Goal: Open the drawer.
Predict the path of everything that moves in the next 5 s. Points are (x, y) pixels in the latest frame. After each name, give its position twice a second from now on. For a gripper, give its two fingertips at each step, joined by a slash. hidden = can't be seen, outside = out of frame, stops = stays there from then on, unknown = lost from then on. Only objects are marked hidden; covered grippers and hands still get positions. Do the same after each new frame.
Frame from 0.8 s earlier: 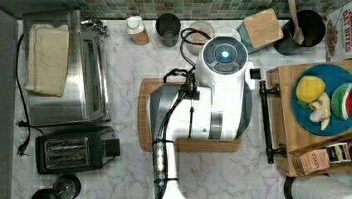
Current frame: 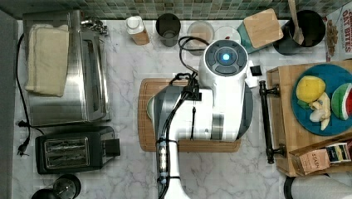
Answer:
gripper: (226, 102)/(201, 87) (232, 98)/(205, 95) (244, 107)/(217, 108) (263, 107)/(236, 108) (281, 118)/(255, 117) (286, 126)/(260, 125) (279, 130)/(254, 129) (279, 119)/(254, 118) (275, 117)/(251, 115) (270, 114)/(247, 113) (265, 117)/(242, 117)

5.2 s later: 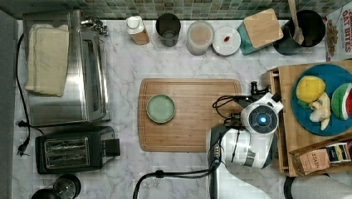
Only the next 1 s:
wooden drawer with black handle: (299, 121) (287, 122) (268, 123)
gripper: (261, 117)/(238, 115) (248, 117)/(226, 114) (226, 118)/(204, 114)

